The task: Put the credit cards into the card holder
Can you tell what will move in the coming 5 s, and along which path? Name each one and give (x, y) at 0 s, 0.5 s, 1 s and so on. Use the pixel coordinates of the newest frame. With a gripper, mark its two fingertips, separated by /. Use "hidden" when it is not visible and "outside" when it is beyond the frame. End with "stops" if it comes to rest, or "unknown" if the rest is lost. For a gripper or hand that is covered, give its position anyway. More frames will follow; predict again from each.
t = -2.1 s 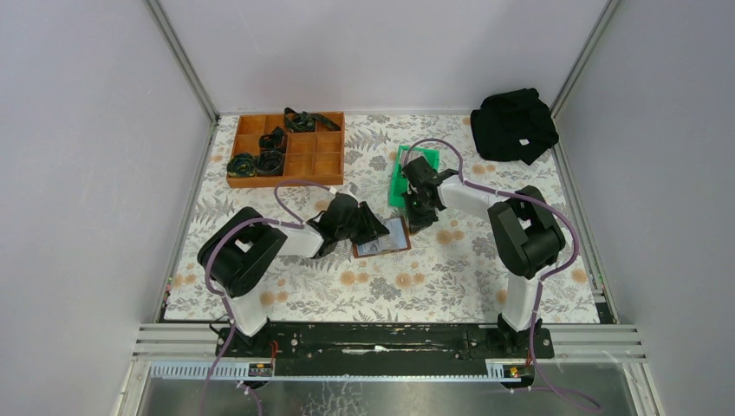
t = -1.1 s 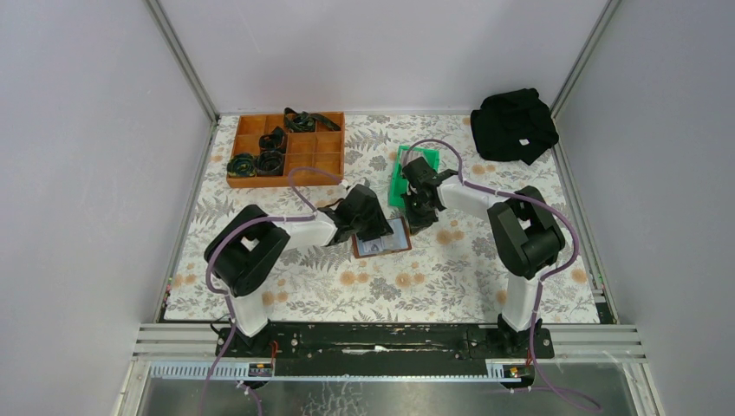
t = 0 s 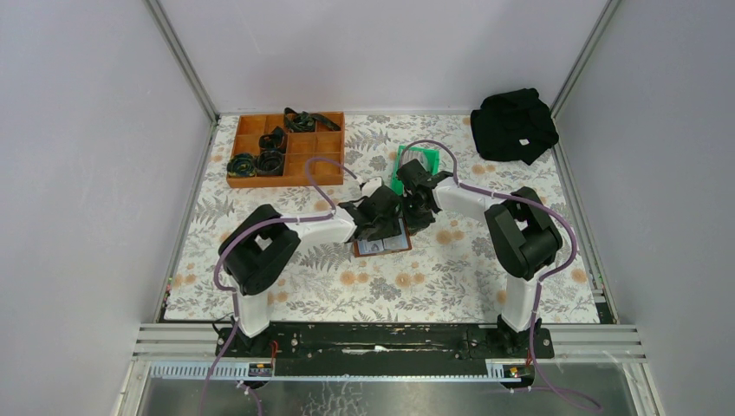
brown card holder: (381, 237) (380, 239) (375, 247) stops
robot's left gripper: (383, 236)/(397, 233) (383, 236)/(398, 234) (378, 242)/(395, 240) (371, 245)/(391, 242) (358, 245)/(387, 238) (360, 251)/(383, 244) (368, 250)/(389, 243) (371, 249)/(391, 241) (371, 248)/(392, 240) (350, 240)/(373, 229) (329, 264)/(352, 252)
robot's right gripper: (409, 233)/(409, 233) (409, 233)/(409, 233) (404, 236)/(404, 236) (398, 238)/(398, 238) (395, 240)/(395, 240) (395, 240)/(395, 240) (396, 240)/(396, 240) (395, 240)/(395, 240) (396, 240)/(396, 240) (395, 239)/(397, 239) (394, 222)/(402, 221)

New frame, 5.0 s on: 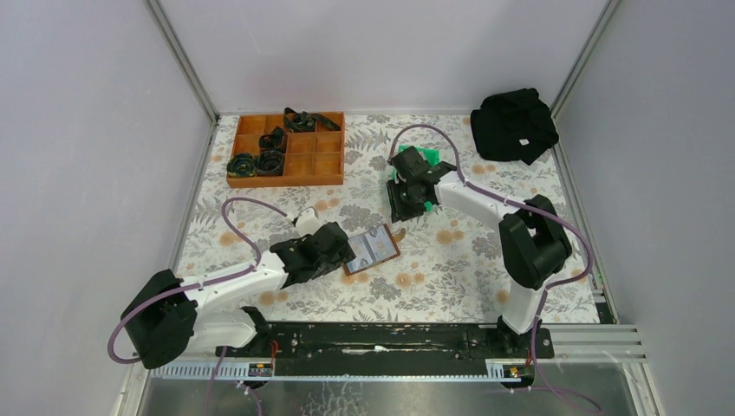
robot's left gripper: (328, 264)/(351, 253) (327, 267)/(350, 255) (327, 269)/(351, 258) (333, 263)/(357, 253) (335, 256)/(359, 245) (337, 249)/(361, 238) (339, 244)/(363, 234) (336, 245)/(361, 235) stops
robot's right gripper: (394, 220)/(401, 219) (403, 150)/(408, 150) (420, 150)/(428, 149) (417, 153)/(426, 153) (416, 158)/(426, 158) (415, 158)/(425, 159) (412, 158)/(420, 159) stops

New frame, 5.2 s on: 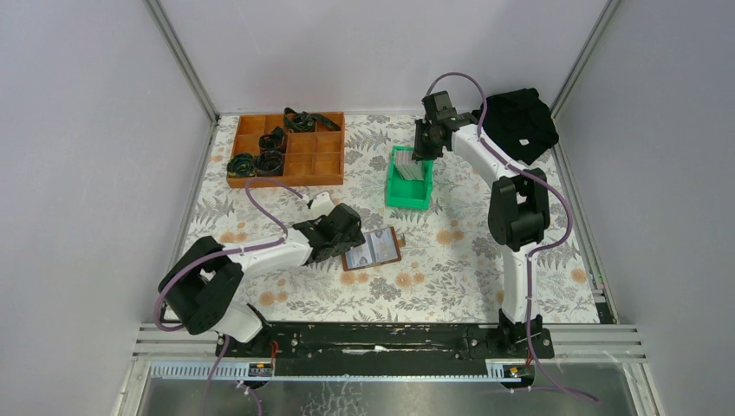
white card with black stripe: hidden hidden hidden hidden hidden (419, 165) (420, 169) (412, 189) (397, 227) (385, 253) (382, 256)
robot's left gripper: (334, 248)/(358, 237) (333, 248)/(358, 238) (333, 249)/(358, 238) (333, 249)/(358, 239) (332, 248)/(357, 238) (333, 247)/(358, 237) (331, 236)/(358, 226) (339, 217)/(365, 213) (370, 226)/(388, 231) (380, 242)/(391, 247) (384, 246)/(386, 248)
robot's right gripper: (413, 158)/(416, 158) (409, 159)/(420, 161) (409, 162)/(415, 163) (409, 157)/(413, 158) (413, 157)/(414, 157) (426, 160)/(426, 160) (429, 152)/(429, 152) (418, 193)/(418, 193) (407, 242)/(407, 242) (401, 244)/(401, 244) (398, 246)/(398, 246)

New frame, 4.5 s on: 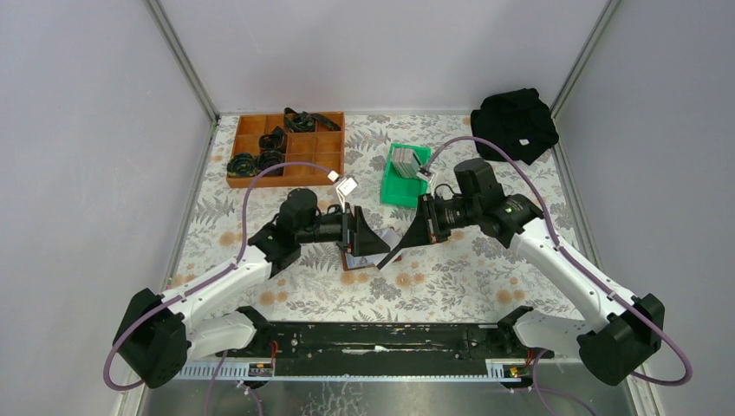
white card with black stripe: (385, 253) (381, 256) (378, 254) (352, 251) (330, 251) (332, 253) (334, 251) stops
robot's left gripper: (381, 242)/(391, 247) (384, 247)/(386, 248) (378, 245)/(378, 245) (344, 242)/(344, 242) (332, 247)/(332, 247) (334, 248)/(334, 248) (336, 247)/(336, 247) stops
robot's right gripper: (400, 244)/(400, 244) (398, 246)/(398, 246) (396, 237)/(404, 236) (390, 224)/(401, 222) (389, 236)/(389, 236) (392, 239)/(392, 239) (392, 244)/(392, 244) stops

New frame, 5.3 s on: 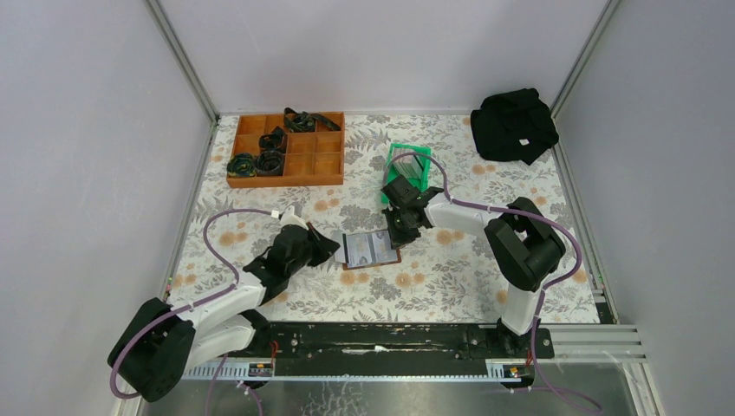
white card with black stripe: (338, 248) (336, 251) (336, 251) (337, 251) (338, 251) (339, 251) (341, 252) (342, 250) (345, 248) (359, 244) (364, 245)
robot's left gripper: (338, 244)/(338, 244) (338, 246)/(338, 246) (338, 246)/(338, 246) (339, 246)/(339, 246) (338, 248)/(338, 248) (340, 248)/(340, 248) (342, 247)/(342, 247) (344, 246)/(344, 246) (346, 245)/(346, 245) (360, 238)/(360, 238) (367, 239)/(367, 239)

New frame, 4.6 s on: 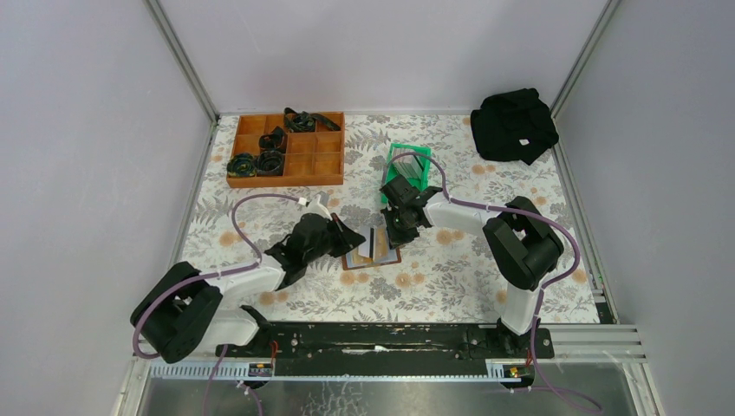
white card with black stripe: (363, 242) (361, 244) (347, 240) (337, 250) (336, 251) (336, 251) (337, 251) (342, 251) (353, 249) (360, 248) (360, 250)
robot's left gripper: (364, 237)/(364, 237) (366, 239)/(366, 239) (347, 236)/(347, 236) (338, 248)/(338, 248) (338, 249)/(338, 249) (338, 249)/(338, 249) (337, 249)/(337, 249) (342, 249)/(342, 249) (353, 245)/(353, 245) (360, 243)/(360, 243) (361, 244)/(361, 244)
robot's right gripper: (392, 246)/(392, 246) (395, 246)/(395, 246) (396, 245)/(396, 245) (396, 245)/(396, 245) (396, 245)/(396, 245) (396, 245)/(396, 245) (396, 246)/(396, 246) (396, 245)/(396, 245) (396, 245)/(396, 245) (402, 244)/(402, 244) (412, 240)/(414, 239)

